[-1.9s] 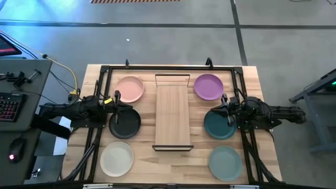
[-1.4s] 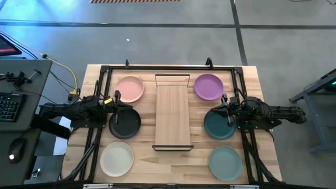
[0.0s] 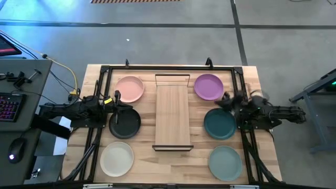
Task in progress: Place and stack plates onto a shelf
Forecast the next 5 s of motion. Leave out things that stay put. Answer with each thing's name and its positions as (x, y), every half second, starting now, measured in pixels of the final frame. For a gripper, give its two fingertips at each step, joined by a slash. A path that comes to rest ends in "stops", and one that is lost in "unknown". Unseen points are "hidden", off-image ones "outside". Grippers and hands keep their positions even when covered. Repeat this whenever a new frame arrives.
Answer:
purple plate: (208, 87) (208, 87) (208, 87) (209, 87) (209, 87) (209, 86) (213, 87) (202, 91) (185, 95) (172, 99) (172, 99)
robot's right gripper: (216, 99)/(216, 99) (227, 69)/(228, 69) (218, 78)/(225, 80) (219, 90)/(225, 92) (219, 92)/(223, 95) (222, 91)/(222, 91) (229, 86)/(229, 86) (212, 96)/(212, 96) (191, 99)/(191, 99) (185, 97)/(185, 97) (185, 96)/(187, 96)

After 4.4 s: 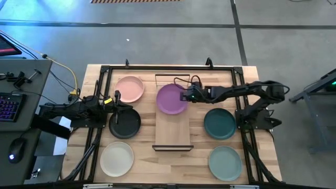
robot's left gripper: (133, 108)/(133, 108) (133, 108)/(133, 108) (133, 108)/(133, 108) (132, 106)/(132, 106) (129, 101)/(129, 101) (128, 100)/(128, 100) (127, 86)/(127, 87) (124, 87)/(128, 86) (119, 100)/(123, 97) (118, 104)/(123, 101) (119, 102)/(123, 98)
robot's right gripper: (186, 97)/(186, 97) (185, 97)/(186, 97) (193, 88)/(197, 88) (189, 98)/(192, 93) (196, 97)/(199, 92) (204, 95)/(206, 92) (209, 86)/(211, 83) (207, 88)/(209, 85) (204, 90)/(206, 87) stops

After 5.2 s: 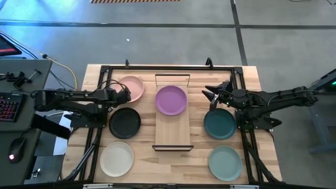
pink plate: (129, 89) (133, 91) (132, 85) (142, 102) (163, 117) (168, 128) (170, 131) (171, 132) stops
robot's left gripper: (120, 100)/(123, 97) (121, 98)/(121, 98) (117, 89)/(118, 89) (123, 94)/(123, 94) (151, 110)/(151, 110) (157, 119)/(157, 119) (160, 119)/(160, 120) (159, 120)/(161, 121) (149, 86)/(151, 88) (145, 92)/(146, 94) (145, 92)/(146, 95)
robot's right gripper: (202, 91)/(205, 87) (202, 91)/(205, 87) (203, 91)/(205, 87) (203, 91)/(205, 87) (203, 91)/(205, 88) (203, 91)/(205, 88) (203, 91)/(205, 87) (203, 91)/(205, 87) (199, 90)/(201, 86) (199, 89)/(201, 86) (215, 95)/(219, 93)

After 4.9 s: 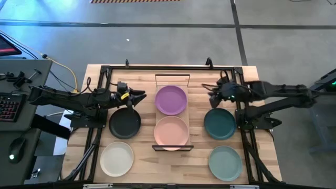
dark teal plate: (220, 124) (220, 124) (220, 124) (219, 124) (217, 125) (214, 125) (197, 115) (177, 102) (172, 98) stops
robot's left gripper: (145, 92)/(146, 95) (145, 92)/(146, 94) (145, 92)/(146, 94) (145, 92)/(146, 94) (145, 91)/(146, 94) (144, 90)/(146, 92) (143, 89)/(145, 91) (138, 81)/(139, 84) (138, 81)/(139, 84) (138, 81)/(139, 84) (141, 82)/(142, 85)
robot's right gripper: (210, 93)/(213, 90) (219, 109)/(222, 106) (217, 110)/(219, 107) (216, 112)/(217, 108) (221, 111)/(221, 110) (222, 111)/(222, 111) (210, 105)/(210, 105) (187, 97)/(187, 97) (186, 94)/(186, 94) (184, 94)/(187, 94) (191, 93)/(195, 91)

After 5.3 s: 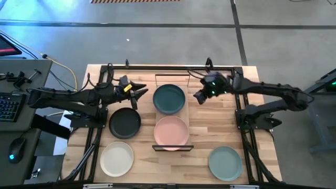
robot's left gripper: (146, 85)/(148, 89) (149, 94)/(149, 94) (146, 96)/(146, 96) (150, 99)/(150, 99) (156, 100)/(156, 100) (154, 95)/(154, 95) (145, 93)/(145, 93) (145, 92)/(145, 92) (135, 98)/(137, 100) (131, 106)/(135, 110) (130, 109)/(133, 114)
robot's right gripper: (194, 96)/(196, 95) (198, 93)/(198, 93) (198, 92)/(198, 92) stops

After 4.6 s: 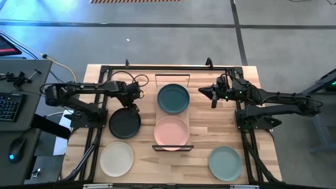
black plate: (125, 123) (127, 123) (136, 119) (141, 111) (149, 110) (158, 112) (163, 110) (165, 105) (169, 106) (171, 124) (172, 131)
robot's left gripper: (132, 106)/(135, 111) (130, 109)/(133, 114) (129, 109)/(129, 109) (130, 99)/(130, 99) (144, 100)/(144, 100) (150, 102)/(150, 102) (151, 99)/(151, 99) (151, 98)/(152, 99) (141, 84)/(142, 87) stops
robot's right gripper: (199, 90)/(199, 90) (199, 90)/(199, 90) (198, 91)/(198, 91) (195, 90)/(195, 90) (187, 96)/(189, 94) (175, 104)/(177, 104) (172, 108)/(173, 109) (174, 108)/(174, 108) (181, 103)/(181, 103) (182, 117)/(182, 117) (180, 123)/(181, 122)

